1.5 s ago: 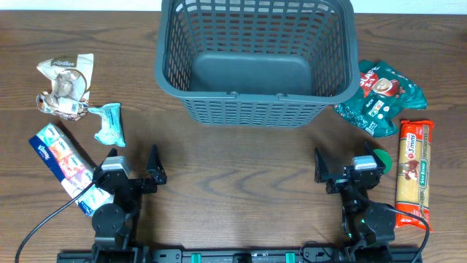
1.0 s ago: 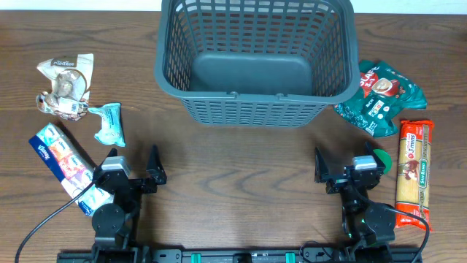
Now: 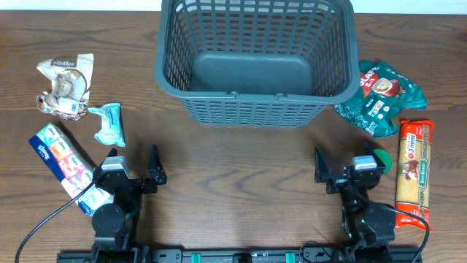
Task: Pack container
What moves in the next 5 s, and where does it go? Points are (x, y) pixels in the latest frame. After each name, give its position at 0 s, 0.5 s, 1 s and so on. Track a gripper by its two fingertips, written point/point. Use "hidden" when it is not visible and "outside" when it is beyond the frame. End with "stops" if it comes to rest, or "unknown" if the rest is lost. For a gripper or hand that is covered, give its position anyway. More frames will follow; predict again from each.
green Nescafe coffee bag: (380, 98) (380, 98) (380, 98) (380, 98) (380, 98) (380, 98) (380, 98) (380, 98) (380, 98) (376, 97) (371, 96)
robot's right gripper: (321, 148)/(360, 144) (321, 148)/(360, 144) (318, 149)/(357, 144) (316, 164)/(353, 161) (341, 178)/(383, 179) (367, 144)/(414, 156) (401, 90)/(443, 115) (393, 73)/(428, 92) (373, 84)/(403, 102) (369, 89)/(381, 97) (374, 95)/(374, 95)

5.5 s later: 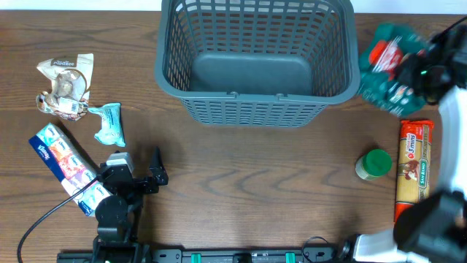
green Nescafe coffee bag: (394, 69) (385, 31) (286, 39) (270, 67) (276, 89) stops
grey plastic basket: (256, 60) (256, 60) (256, 60) (257, 61) (259, 67) stops
robot's right gripper: (408, 66)/(408, 66) (408, 20)/(408, 20) (301, 35)/(301, 35) (280, 67)/(280, 67) (275, 93)/(283, 83) (300, 41)/(329, 23) (425, 76)/(464, 103) (407, 124)/(441, 155) (378, 140)/(405, 167) (364, 154)/(387, 181) (360, 157)/(382, 184)

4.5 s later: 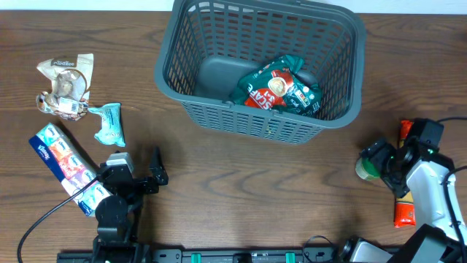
green-lidded jar: (374, 164) (374, 167) (375, 169) (375, 171) (396, 85) (367, 21) (296, 42) hidden hidden (216, 77) (217, 71)
robot's right gripper: (364, 154)/(387, 181) (360, 157)/(382, 184) (364, 163)/(378, 179) (366, 161)/(378, 177) (403, 92)/(420, 105) (350, 31)/(378, 22) (272, 66)/(287, 49) (264, 83)/(281, 62) (267, 62)/(296, 32) (340, 50)/(358, 46) (356, 113)/(356, 113)

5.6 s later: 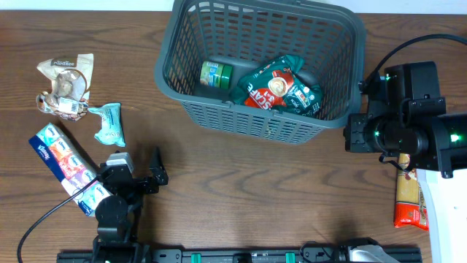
green Nescafe coffee bag: (277, 88) (278, 84) (279, 77) (280, 73) stops
grey plastic basket: (260, 69) (261, 67) (263, 63) (264, 61) stops
robot's right gripper: (351, 132)/(351, 132) (336, 136)/(336, 136) (334, 121)/(334, 121) (331, 114)/(331, 114) (332, 128)/(334, 128) (327, 120)/(370, 123) (426, 130)/outside (434, 144)/outside (423, 148)/(461, 171) (399, 164)/(435, 182) (388, 161)/(422, 174)

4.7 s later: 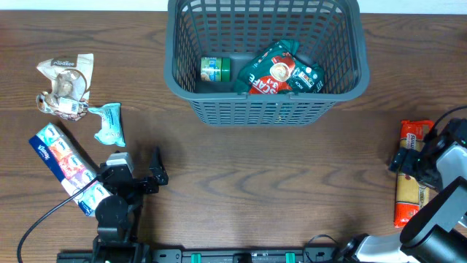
orange spaghetti packet: (414, 175) (414, 175) (417, 177) (419, 172) (421, 157) (425, 83) (352, 18) (252, 50) (246, 83) (245, 90) (245, 90)
robot's right gripper: (392, 166)/(426, 182) (389, 158)/(423, 170) (401, 165)/(428, 178) (411, 169)/(421, 175) (413, 158)/(413, 158) (425, 68)/(426, 68) (333, 5)/(335, 4) (248, 49)/(248, 48) (230, 89)/(234, 76) (230, 75)/(239, 53) (388, 6)/outside

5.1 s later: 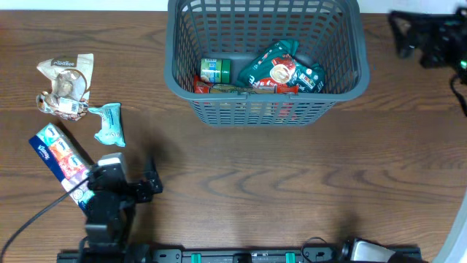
small light teal packet: (109, 124) (109, 124) (109, 124) (109, 124) (109, 124) (109, 124) (109, 124) (103, 126) (88, 95) (175, 10) (272, 31)
robot's left gripper: (111, 163)/(150, 157) (79, 158)/(127, 146) (82, 125)/(130, 116) (33, 116)/(79, 98) (58, 104)/(99, 95) (80, 119)/(116, 112) (91, 128)/(123, 122) (107, 127)/(109, 126) (92, 92)/(95, 91) (180, 22)/(184, 24) (258, 37)/(260, 40)
robot's right gripper: (410, 19)/(460, 19) (406, 62)/(441, 79) (392, 78)/(425, 95) (389, 82)/(422, 98) (390, 79)/(423, 95) (391, 77)/(424, 93) (391, 78)/(424, 94) (392, 79)/(425, 95) (392, 80)/(425, 96) (392, 81)/(425, 96) (390, 85)/(423, 100)

